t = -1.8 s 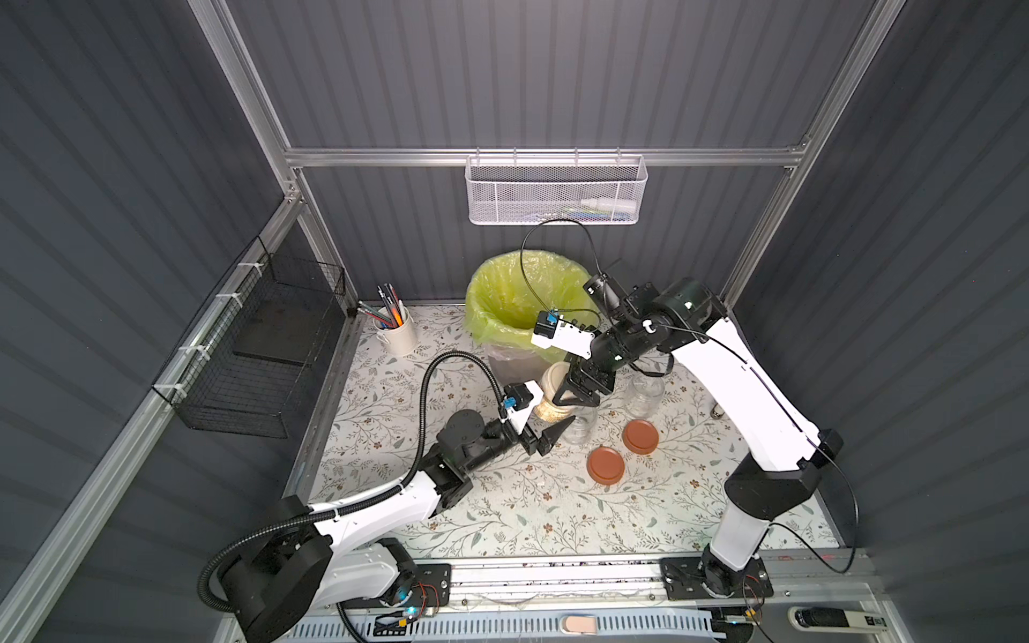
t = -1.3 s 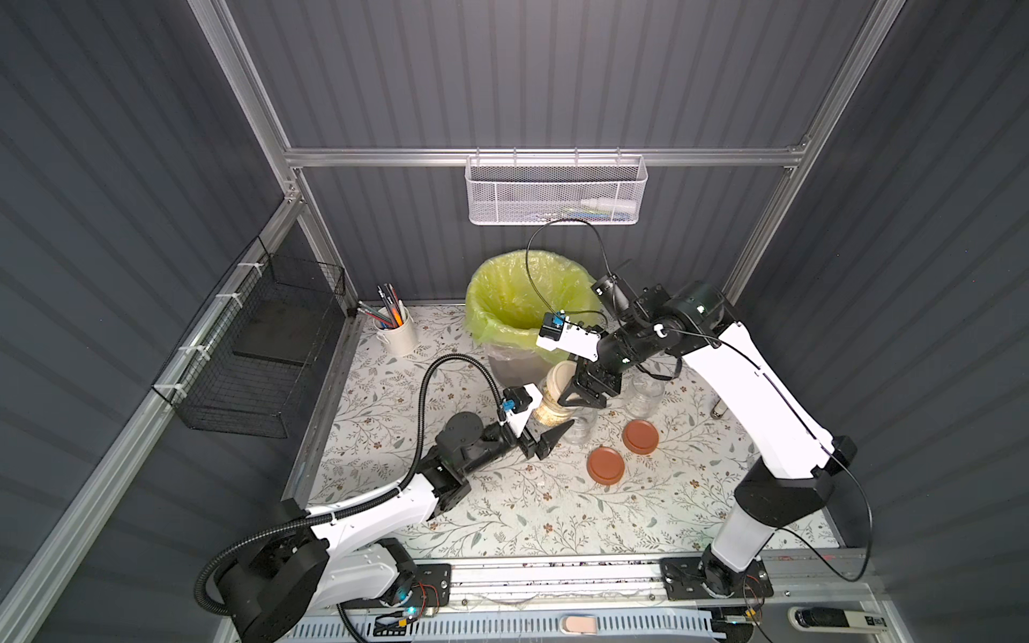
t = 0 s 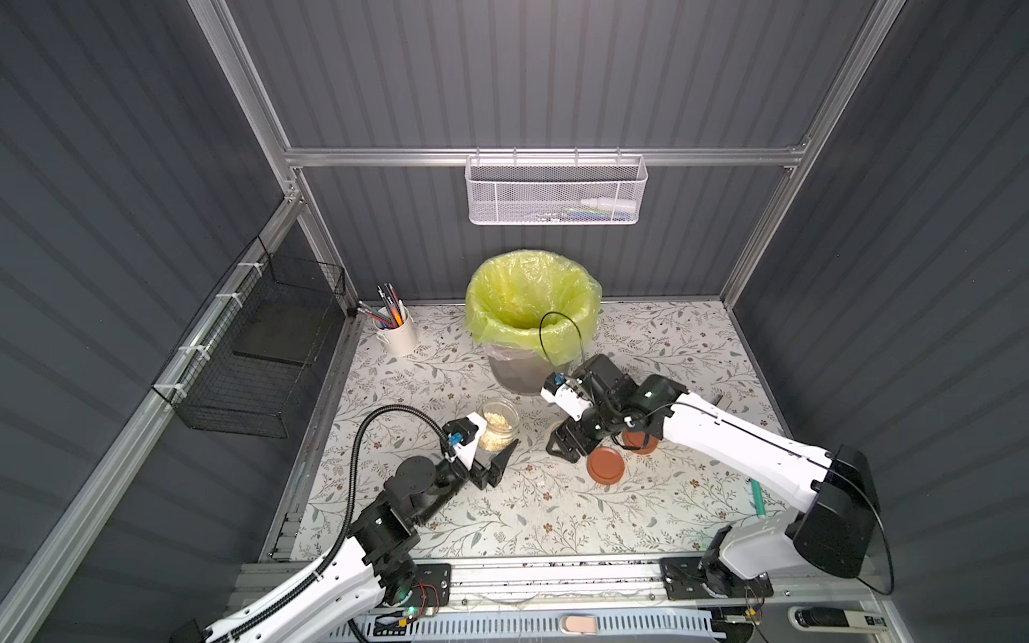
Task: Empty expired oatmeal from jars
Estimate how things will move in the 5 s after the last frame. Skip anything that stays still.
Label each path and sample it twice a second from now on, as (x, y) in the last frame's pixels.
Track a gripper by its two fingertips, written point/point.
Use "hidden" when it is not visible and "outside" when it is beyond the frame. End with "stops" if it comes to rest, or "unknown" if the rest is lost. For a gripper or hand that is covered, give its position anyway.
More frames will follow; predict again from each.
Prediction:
glass jar with oatmeal: (497, 426) (482, 429) (478, 433) (474, 436) (474, 436) (472, 433) (474, 425) (494, 389) (518, 346) (529, 313) (530, 286)
beige lid: (566, 440) (542, 466) (537, 474) (532, 481) stops
robot's left gripper: (485, 415)/(517, 441) (470, 419)/(504, 440) (464, 427)/(498, 444) (461, 430)/(495, 446) (460, 430)/(495, 445) (458, 429)/(493, 445) (457, 419)/(493, 436) (469, 391)/(506, 410) (510, 346)/(545, 369) (513, 294)/(548, 318) (508, 281)/(540, 305)
robot's right gripper: (549, 450)/(572, 428) (527, 476)/(549, 453) (519, 486)/(541, 462) (518, 493)/(540, 470) (511, 495)/(539, 467) (511, 483)/(540, 454) (510, 471)/(541, 442) (533, 451)/(566, 424) (568, 388)/(599, 375) (559, 331)/(586, 325) (545, 294)/(575, 292)

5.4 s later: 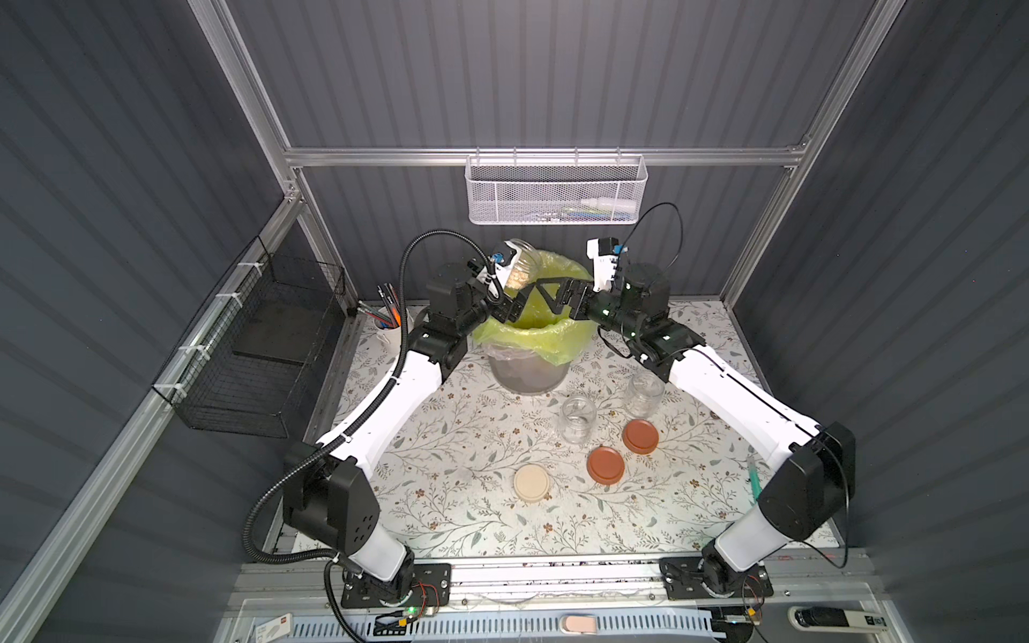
glass jar with oatmeal: (519, 268) (518, 267) (519, 272) (522, 274) (523, 275) (523, 275) (526, 275) (531, 277) stops
robot's left gripper: (502, 261)/(534, 284) (503, 260)/(533, 282) (508, 264)/(536, 287) (512, 266)/(540, 289) (512, 266)/(540, 290) (506, 263)/(540, 289) (495, 265)/(534, 282) (489, 290)/(524, 286) (499, 291)/(526, 276) stops
robot's right gripper: (537, 283)/(564, 285) (521, 262)/(544, 266) (514, 262)/(535, 266) (510, 261)/(529, 266) (508, 258)/(525, 263) (510, 259)/(527, 267) (516, 256)/(531, 272) (524, 253)/(536, 275) (527, 255)/(534, 283) (528, 252)/(530, 283) (527, 256)/(526, 288)

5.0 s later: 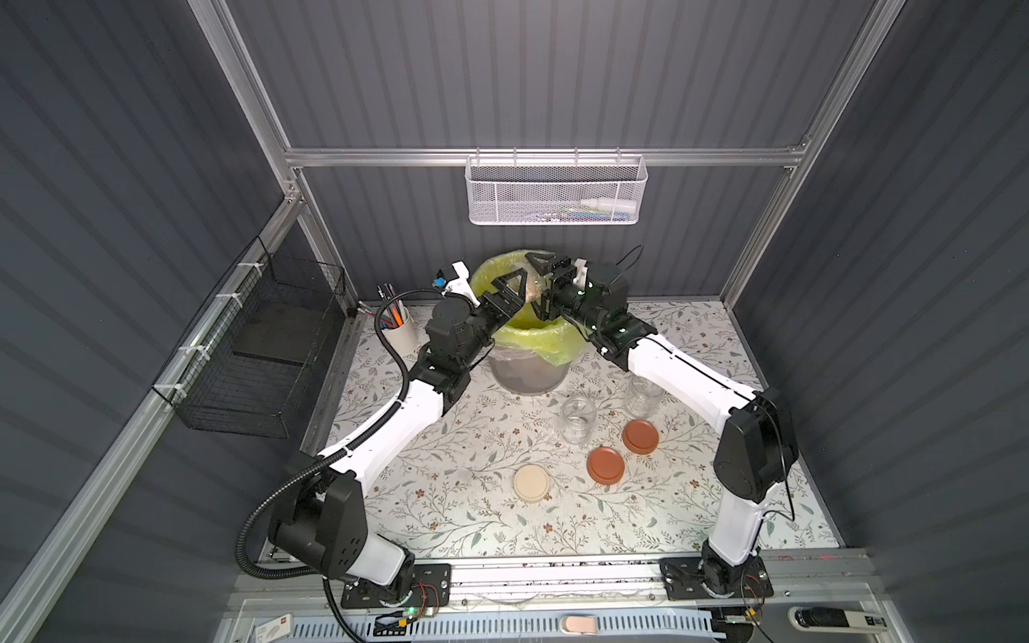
robot's left gripper: (505, 292)/(525, 272) (504, 292)/(523, 273) (506, 288)/(522, 269) (506, 290)/(522, 268) (506, 290)/(520, 265) (507, 290)/(521, 260) (513, 280)/(527, 252) (513, 279)/(527, 252) stops

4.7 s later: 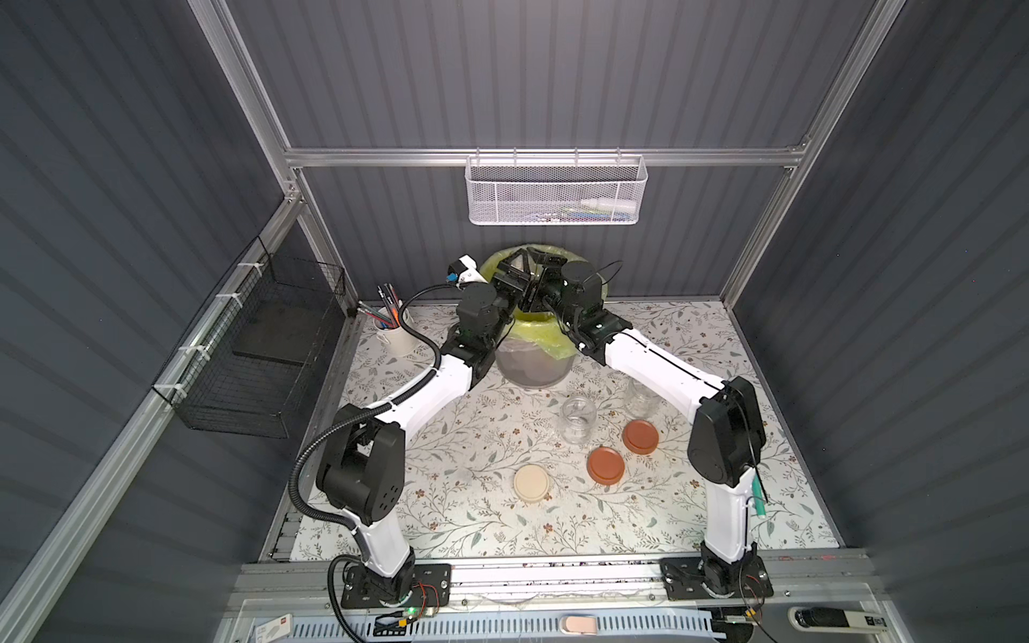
robot's left gripper: (513, 275)/(524, 252) (517, 272)/(528, 250) (515, 271)/(529, 250) (516, 273)/(531, 253) (517, 271)/(532, 251) (516, 268)/(532, 249) (512, 267)/(528, 248) (512, 270)/(531, 252) (513, 274)/(534, 257) (515, 279)/(538, 265) (516, 281)/(542, 271)
robot's right gripper: (527, 249)/(515, 282) (529, 247)/(518, 279) (527, 245)/(515, 280) (529, 246)/(516, 285) (530, 247)/(517, 288) (535, 251)/(525, 293) (540, 255)/(535, 297) (549, 245)/(549, 286) (551, 246)/(566, 281) (547, 254)/(572, 273) (552, 260)/(581, 264)

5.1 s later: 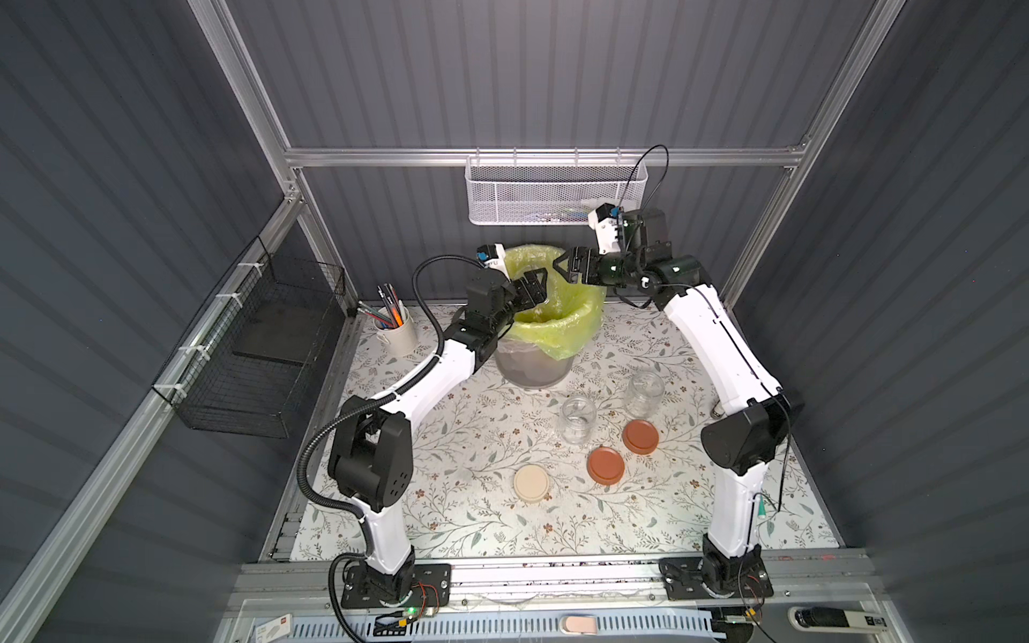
robot's left gripper: (515, 279)/(543, 270) (515, 252)/(546, 248) (517, 262)/(549, 266) (518, 260)/(549, 271) (515, 262)/(545, 277) (512, 263)/(542, 277) (514, 262)/(544, 276) (514, 262)/(544, 276) (518, 264)/(548, 277) (515, 270)/(545, 281) (514, 272)/(543, 274)
robot's right gripper: (553, 264)/(582, 267) (559, 265)/(588, 267) (574, 272)/(603, 278) (577, 274)/(602, 281) (578, 274)/(602, 281) (575, 273)/(598, 281) (572, 271)/(595, 279) (571, 272)/(593, 280) (570, 273)/(592, 280) (565, 276)/(587, 285) (561, 275)/(584, 285)

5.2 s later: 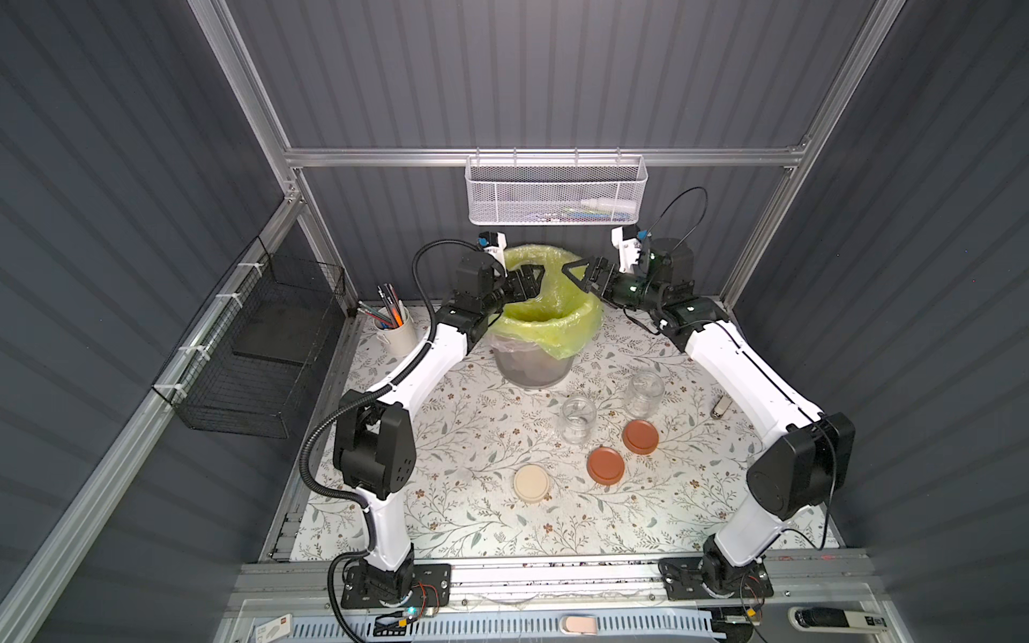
glass jar with oatmeal: (529, 289) (523, 277) (519, 271) (517, 272) (513, 277) (511, 280) stops
robot's left gripper: (513, 272)/(540, 267) (505, 267)/(528, 250) (508, 267)/(521, 242) (511, 274)/(518, 245) (506, 276)/(511, 246) (504, 279)/(506, 248) (509, 288)/(509, 257) (510, 289)/(510, 258) (508, 289)/(507, 258) stops
robot's right gripper: (563, 268)/(583, 281) (564, 257)/(574, 281) (551, 253)/(558, 280) (536, 260)/(544, 289) (529, 264)/(535, 295) (518, 260)/(523, 294) (517, 257)/(520, 291) (517, 256)/(519, 290) (513, 256)/(516, 289) stops

